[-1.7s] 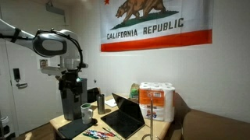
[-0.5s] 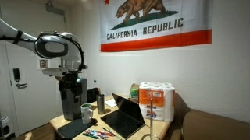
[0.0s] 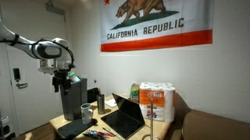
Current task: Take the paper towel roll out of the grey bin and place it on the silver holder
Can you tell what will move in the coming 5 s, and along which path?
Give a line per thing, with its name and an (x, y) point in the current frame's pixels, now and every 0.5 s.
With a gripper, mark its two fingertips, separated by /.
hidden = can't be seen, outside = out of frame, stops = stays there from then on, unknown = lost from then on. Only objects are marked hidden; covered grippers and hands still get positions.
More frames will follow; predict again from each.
plastic bottle with green cap: (75, 79) (75, 79) (75, 79) (75, 79) (75, 79) (75, 79) (75, 79) (77, 79) (79, 78) stops
gripper: (66, 95)/(57, 92) (64, 84)/(56, 82) (63, 83)/(56, 81) (66, 83)/(59, 80) (68, 81)/(60, 78) (66, 79)/(59, 76) (64, 77)/(56, 74) (64, 80)/(56, 77) (66, 82)/(60, 80) (65, 81)/(63, 80) (67, 80)/(63, 79)

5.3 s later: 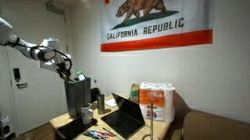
cardboard paper towel roll: (72, 82) (71, 81) (71, 81) (74, 81) (74, 80) (74, 78) (71, 72) (68, 64) (72, 56) (87, 59) (92, 61)
gripper: (69, 79)/(62, 77) (70, 78)/(62, 75) (71, 79)/(63, 77) (71, 79)/(67, 78) (69, 78)/(69, 77) (69, 74)/(68, 74) (67, 69)/(66, 69) (65, 56)/(65, 56) (70, 46)/(69, 46) (85, 48)/(84, 48) (92, 50)/(91, 50)

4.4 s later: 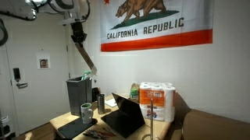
cardboard paper towel roll: (86, 58) (91, 61) (96, 63) (101, 65) (107, 65) (116, 69) (125, 76) (131, 76) (136, 76) (139, 77) (140, 78)
gripper: (82, 48)/(82, 48) (91, 50)/(90, 50) (93, 50)/(93, 50) (93, 50)/(92, 50) (98, 48)/(97, 48) (111, 50)/(110, 50) (120, 60)/(120, 60) (126, 60)/(125, 61) (131, 60)/(130, 60) (134, 61)/(133, 61) (134, 64)/(133, 65)

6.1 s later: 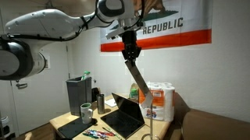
cardboard paper towel roll: (139, 81) (140, 83) (140, 85) (136, 90) (132, 93) (127, 98) (125, 101) (124, 103) (124, 109) (126, 125) (126, 126)
silver paper towel holder: (152, 124) (152, 124) (150, 124) (144, 124) (140, 124) (133, 127) (130, 127) (127, 128) stops
gripper: (134, 67)/(133, 67) (135, 69)/(134, 69) (135, 70)/(134, 70) (132, 75)/(131, 75) (129, 79)/(128, 79) (125, 84)/(124, 84) (123, 88)/(122, 88) (125, 90)/(120, 87) (128, 85)/(118, 81) (126, 76)/(116, 73) (121, 62)/(110, 61)

